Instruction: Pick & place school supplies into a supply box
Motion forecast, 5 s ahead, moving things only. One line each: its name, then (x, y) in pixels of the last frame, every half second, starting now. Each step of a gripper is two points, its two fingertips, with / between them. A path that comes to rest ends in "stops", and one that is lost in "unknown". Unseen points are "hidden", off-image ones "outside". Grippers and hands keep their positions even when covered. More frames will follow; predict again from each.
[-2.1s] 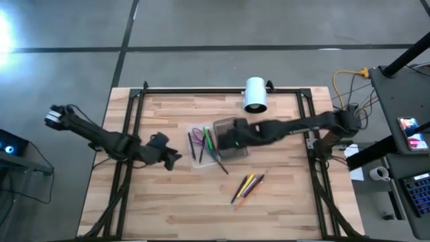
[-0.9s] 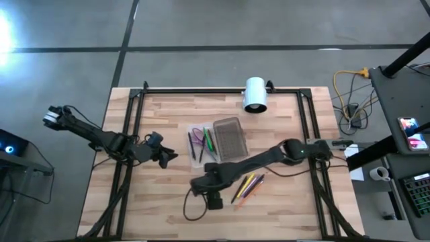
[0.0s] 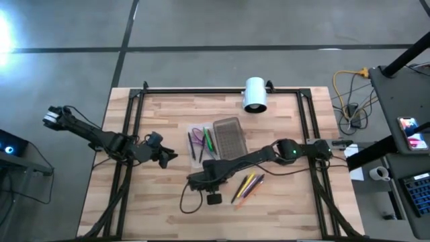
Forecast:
dark green pen: (219, 163) (210, 179) (210, 168) (209, 156) (209, 149) stops
robot's left gripper: (175, 152)/(178, 155) (175, 152)/(177, 155) (175, 154)/(177, 157) (174, 155)/(177, 159) (175, 155)/(177, 159) (176, 156)/(178, 159) (179, 158)/(181, 161) (180, 158)/(182, 161) (199, 167)/(203, 171) (226, 178)/(231, 184) (233, 179)/(239, 184)
robot's right gripper: (211, 185)/(211, 185) (204, 179)/(204, 179) (200, 146)/(200, 146) (204, 142)/(208, 141) (216, 167)/(219, 161) (254, 206)/(254, 200) (259, 202)/(258, 197) (256, 197)/(255, 192) (260, 202)/(260, 196) (271, 217)/(272, 210) (276, 220)/(278, 214)

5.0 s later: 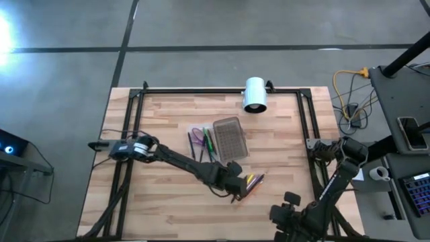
robot's left gripper: (233, 179)/(239, 184) (237, 182)/(242, 186) (241, 182)/(245, 187) (212, 174)/(214, 179) (187, 156)/(184, 161) (174, 150)/(170, 155) (175, 154)/(173, 160) (175, 157)/(173, 163) (167, 149)/(164, 155) stops
robot's right gripper: (276, 220)/(278, 214) (277, 218)/(278, 213) (273, 214)/(274, 210) (265, 209)/(266, 205) (256, 198)/(257, 195) (252, 194)/(253, 190) (261, 197)/(260, 193) (261, 196)/(259, 192) (259, 196)/(258, 192) (257, 192)/(256, 189) (257, 191)/(255, 188)

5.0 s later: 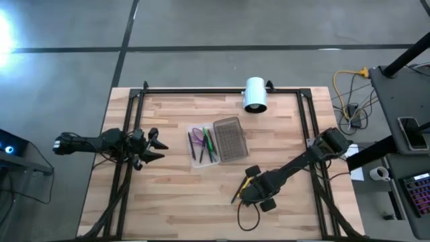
orange pen: (249, 195) (248, 193) (246, 191) hidden hidden hidden (197, 140) stops
robot's right gripper: (257, 191)/(255, 188) (257, 190)/(257, 189) (256, 190)/(256, 190) (238, 184)/(238, 184) (202, 152)/(202, 152) (199, 150)/(199, 150) (195, 149)/(200, 148) (227, 171)/(228, 163) (252, 195)/(252, 188) (254, 194)/(254, 187) (253, 189)/(253, 183)

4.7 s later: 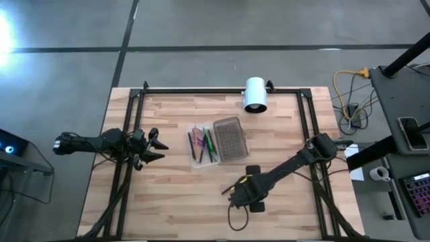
dark purple pen: hidden hidden hidden hidden hidden (232, 175) (202, 148) (198, 147) stops
robot's right gripper: (254, 192)/(253, 185) (252, 188)/(251, 181) (252, 187)/(251, 182) (254, 186)/(254, 183) (253, 187)/(253, 187) (229, 176)/(229, 176) (208, 148)/(208, 148) (199, 139)/(202, 138) (234, 165)/(234, 159) (230, 190)/(228, 183) (224, 193)/(222, 186)

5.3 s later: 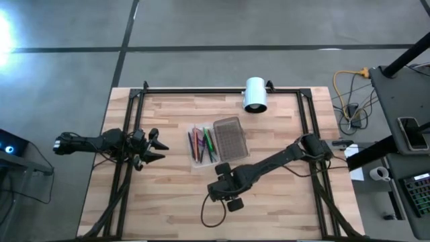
black pen: hidden hidden hidden (225, 176) (202, 143) stops
robot's right gripper: (224, 193)/(222, 186) (226, 192)/(224, 186) (229, 187)/(228, 183) (217, 179)/(217, 178) (207, 135)/(207, 134) (204, 134)/(206, 133) (196, 137)/(201, 134) (190, 136)/(194, 134) (198, 136)/(198, 136) (194, 136)/(197, 134) (204, 150)/(207, 144)

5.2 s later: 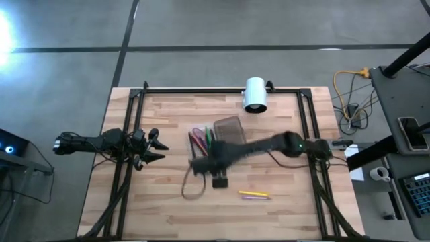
yellow marker: (253, 194) (253, 194) (253, 194) hidden hidden hidden hidden (253, 190) hidden (207, 147) (200, 147)
robot's right gripper: (217, 168)/(217, 162) (238, 194)/(239, 188) (251, 184)/(253, 178) (256, 196)/(257, 187) (255, 199)/(255, 191) (253, 195)/(254, 189) (254, 192)/(255, 188) (254, 187)/(254, 186) (236, 179)/(236, 179) (205, 146)/(205, 145) (197, 148)/(199, 148)

